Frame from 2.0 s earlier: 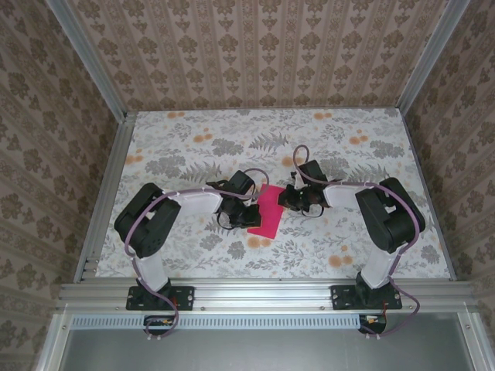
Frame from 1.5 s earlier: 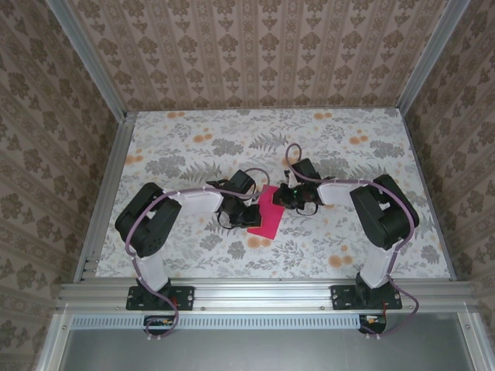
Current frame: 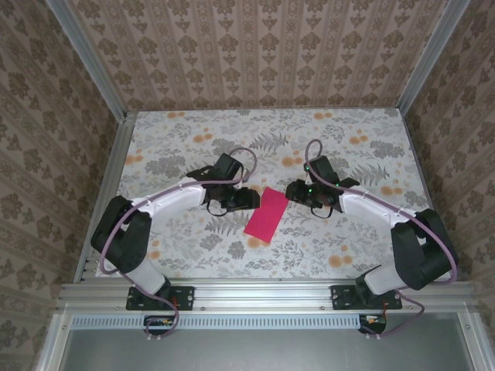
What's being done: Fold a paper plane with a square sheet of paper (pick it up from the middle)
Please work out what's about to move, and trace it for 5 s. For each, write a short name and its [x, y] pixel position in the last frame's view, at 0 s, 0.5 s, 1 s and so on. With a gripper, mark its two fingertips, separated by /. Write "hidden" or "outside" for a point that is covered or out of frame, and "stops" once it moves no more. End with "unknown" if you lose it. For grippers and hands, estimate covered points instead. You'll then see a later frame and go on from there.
red folded paper sheet: [267, 215] [266, 215] [265, 216] [258, 213] stops
robot's left gripper: [246, 207]/[257, 206] [217, 210]/[233, 204] [211, 212]/[227, 205] [214, 220]/[231, 212] [229, 226]/[246, 219] [236, 233]/[251, 226] [242, 234]/[254, 229] [246, 232]/[255, 228] [249, 228]/[251, 227] [248, 227]/[250, 226] [249, 224]/[255, 222]
robot's right gripper: [288, 194]/[297, 198] [269, 205]/[281, 207] [264, 209]/[277, 207] [255, 201]/[266, 199] [258, 194]/[270, 194] [260, 192]/[271, 193] [260, 192]/[271, 194] [260, 192]/[271, 194] [261, 194]/[270, 196] [266, 213]/[271, 213] [266, 214]/[269, 214]

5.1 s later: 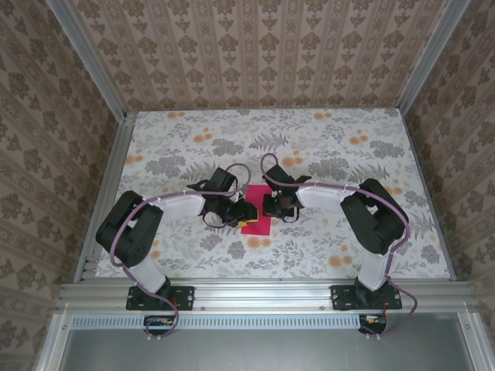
robot's left gripper: [250, 222]/[257, 219] [255, 212]/[262, 208] [250, 214]/[256, 211] [242, 229]/[243, 228] [244, 220]/[251, 217] [250, 212]/[258, 209] stops

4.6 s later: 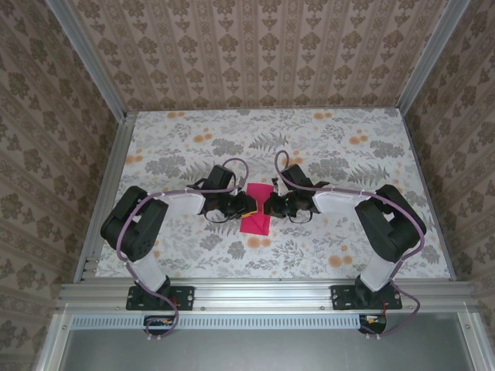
robot's right gripper: [263, 212]/[264, 213] [266, 210]/[266, 210] [269, 210]/[269, 211] [269, 210]/[269, 210] [270, 210]/[270, 210] [271, 209]/[271, 209] [271, 209]/[271, 209] [272, 208]/[272, 208] [274, 208]/[274, 208] [274, 208]/[277, 208] [275, 211]/[283, 212]

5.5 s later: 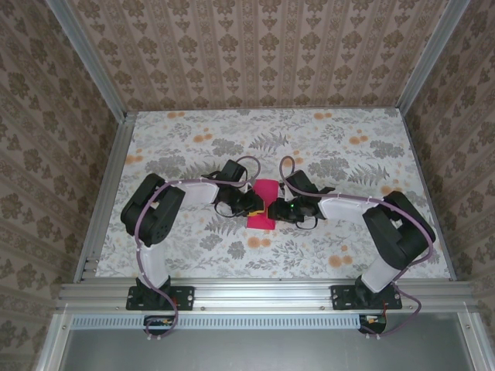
robot's left gripper: [259, 212]/[263, 211] [259, 212]/[263, 211] [261, 206]/[265, 204] [262, 207]/[267, 205] [261, 208]/[265, 206] [260, 210]/[264, 208] [259, 211]/[263, 209] [256, 215]/[260, 214] [247, 221]/[251, 220] [254, 219]/[257, 219] [247, 227]/[250, 227]
robot's right gripper: [269, 216]/[276, 217] [271, 219]/[273, 219] [273, 218]/[273, 218] [272, 217]/[275, 217] [271, 213]/[277, 215] [271, 211]/[276, 213] [271, 203]/[276, 205] [273, 204]/[274, 204] [270, 211]/[271, 211] [269, 208]/[270, 209] [265, 210]/[266, 210]

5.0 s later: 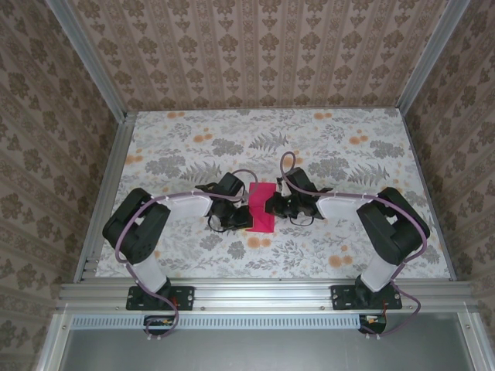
robot's left gripper: [247, 227]/[250, 227] [246, 228]/[248, 227] [246, 228]/[248, 227] [246, 228]/[248, 227] [246, 228]/[248, 227] [246, 228]/[248, 227] [250, 220]/[253, 219] [256, 210]/[259, 210] stops

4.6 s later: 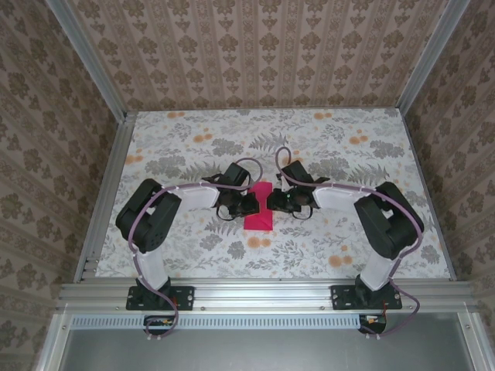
robot's right gripper: [268, 206]/[274, 207] [267, 210]/[271, 210] [266, 221]/[269, 221] [264, 226]/[267, 226] [269, 228]/[272, 228] [271, 229]/[273, 229] [266, 223]/[270, 222] [266, 226]/[269, 226] stops

